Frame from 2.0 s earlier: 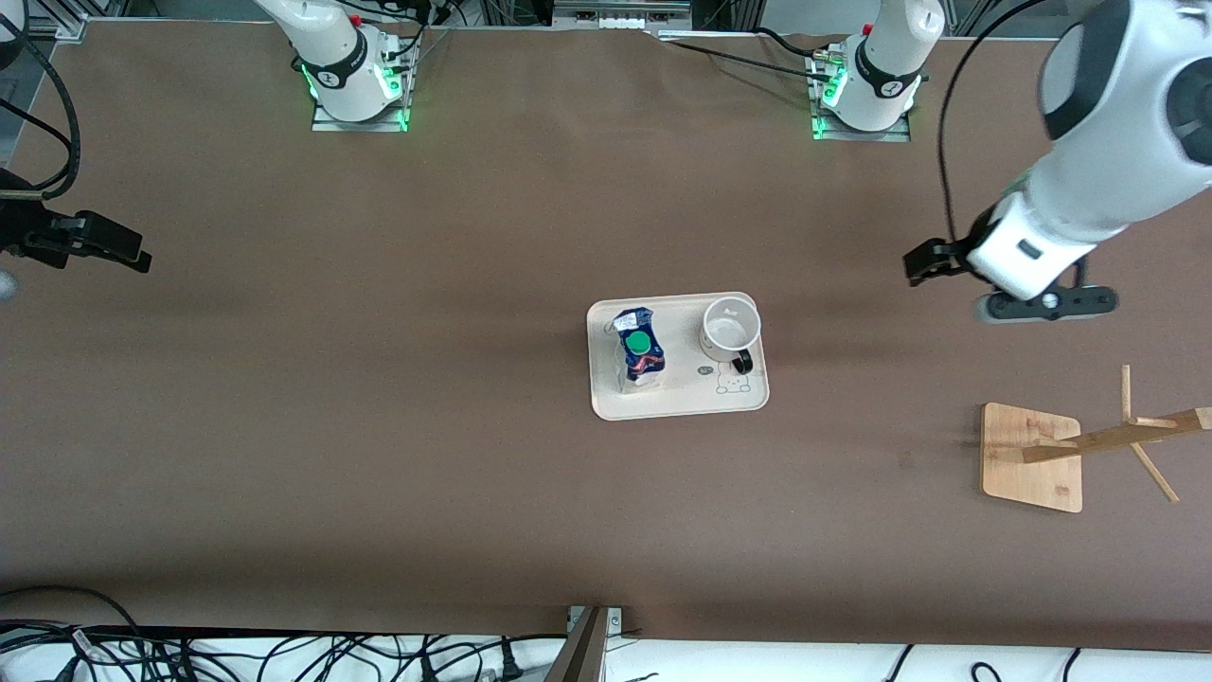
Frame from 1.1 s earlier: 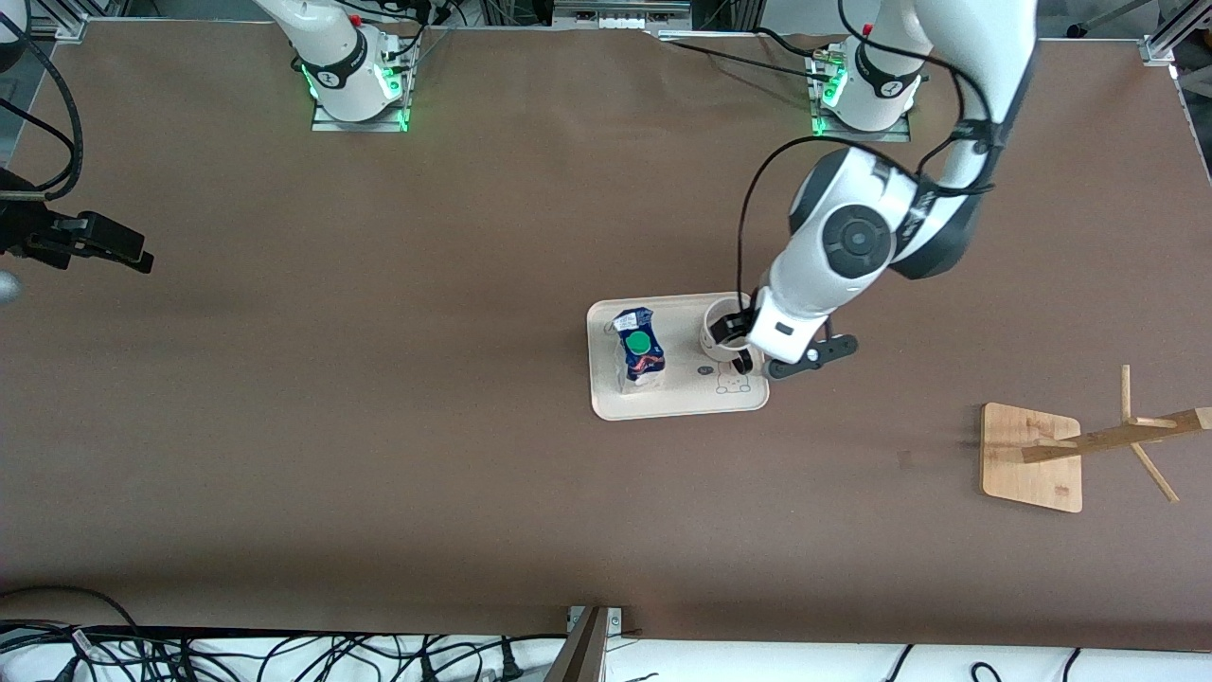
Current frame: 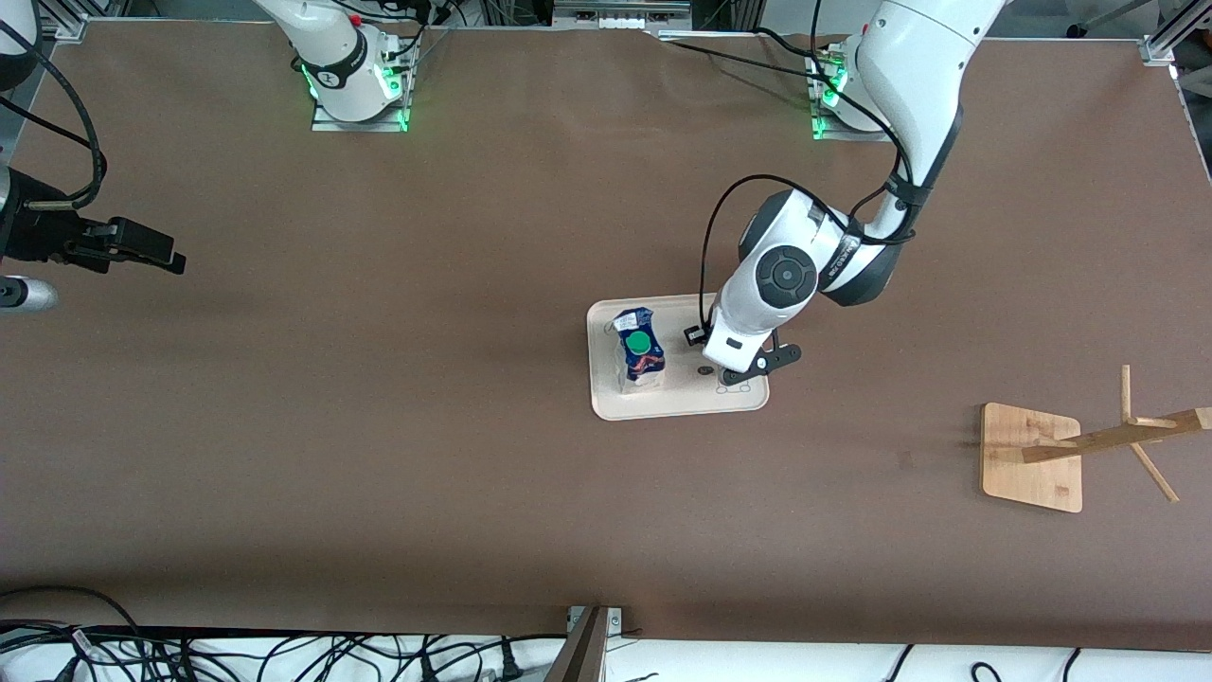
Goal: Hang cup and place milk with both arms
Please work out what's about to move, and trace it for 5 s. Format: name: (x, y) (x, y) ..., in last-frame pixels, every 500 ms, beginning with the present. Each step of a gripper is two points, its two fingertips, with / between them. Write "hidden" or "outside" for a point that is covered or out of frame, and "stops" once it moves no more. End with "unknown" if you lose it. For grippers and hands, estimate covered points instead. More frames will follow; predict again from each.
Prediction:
white smiley cup with black handle: hidden hidden (881, 338) (1011, 344) (1085, 367) (1117, 382) (1120, 397) (1112, 425) (1111, 414) (1110, 430) (1110, 435)
robot's left gripper: (702, 337)/(721, 329) (717, 333)/(720, 332) (868, 335)/(872, 334) (990, 333)/(994, 333) (1056, 352)/(1061, 352) (1088, 363)/(1093, 363) (1100, 366)/(1104, 367) (1090, 365)/(1124, 368) (1043, 337)/(1115, 347) (1006, 279)/(1077, 287) (992, 276)/(1062, 282)
robot's right gripper: (109, 265)/(179, 266) (116, 267)/(185, 268) (151, 271)/(216, 268) (270, 295)/(326, 292) (384, 309)/(443, 300) (490, 308)/(549, 293) (534, 316)/(593, 305) (576, 311)/(633, 303) (589, 316)/(645, 308) (601, 333)/(657, 324) (604, 345)/(660, 336)

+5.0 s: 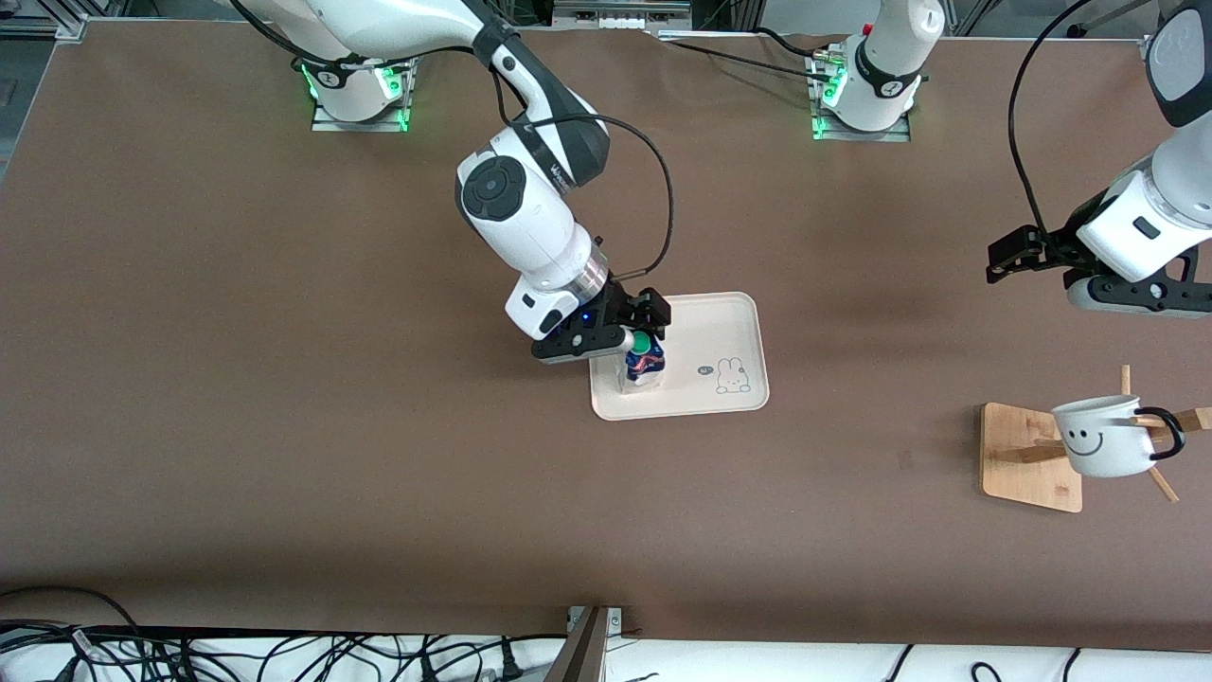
blue and white milk carton with green cap: (638, 349) (638, 349) (638, 349) (635, 349) (627, 349) (604, 347) (423, 328) (293, 328) (268, 333) (244, 339) (232, 346)
robot's left gripper: (992, 276)/(1063, 282) (1002, 274)/(1074, 275) (1014, 278)/(1086, 276) (1003, 269)/(1076, 270) (992, 260)/(1067, 264) stops
robot's right gripper: (604, 345)/(660, 336) (607, 345)/(661, 338) (612, 341)/(667, 333) (622, 344)/(659, 336) (631, 344)/(649, 340) (616, 341)/(621, 340) (431, 320)/(431, 320) (290, 325)/(290, 325) (182, 319)/(183, 319) (178, 330)/(178, 329) (229, 343)/(229, 343)

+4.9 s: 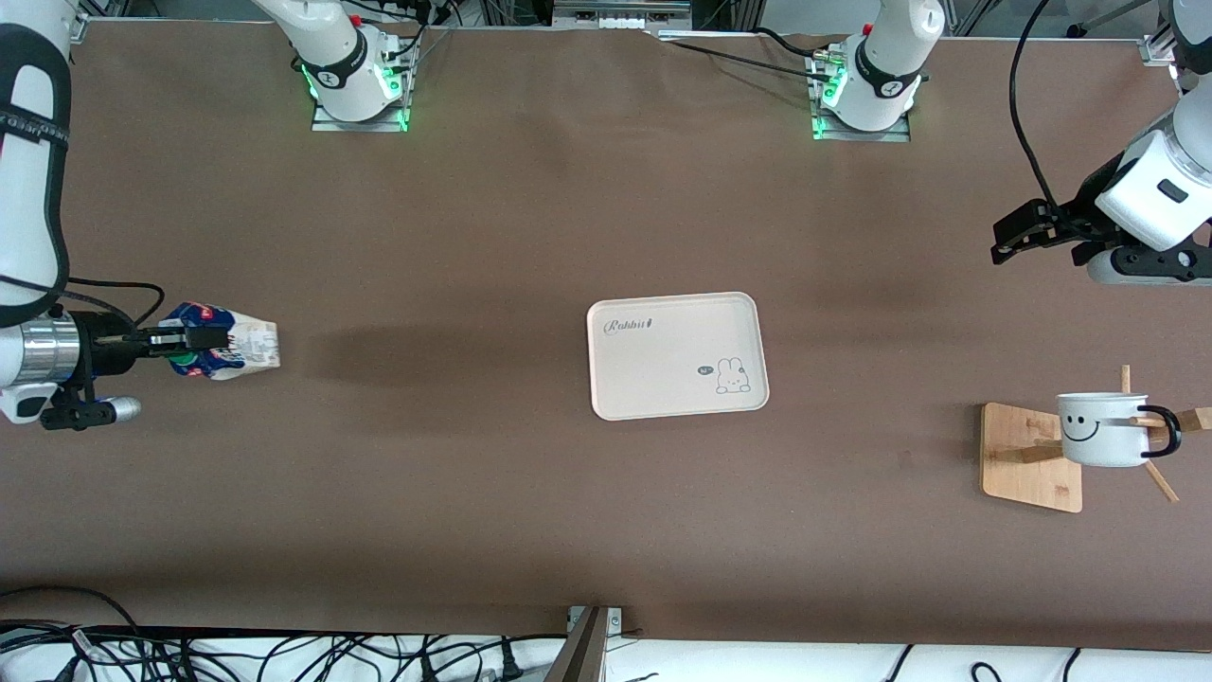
blue and white milk carton with green cap: (223, 343) (275, 360) (278, 367) (291, 368) stops
robot's right gripper: (219, 340)/(219, 340) (264, 359)/(265, 358) (264, 370)/(265, 370) (244, 373)/(267, 368) (233, 374)/(264, 367) (201, 373)/(244, 358) (111, 378)/(178, 354) (36, 341)/(116, 318) outside/(56, 275) (41, 283)/(122, 282) (64, 273)/(146, 269)

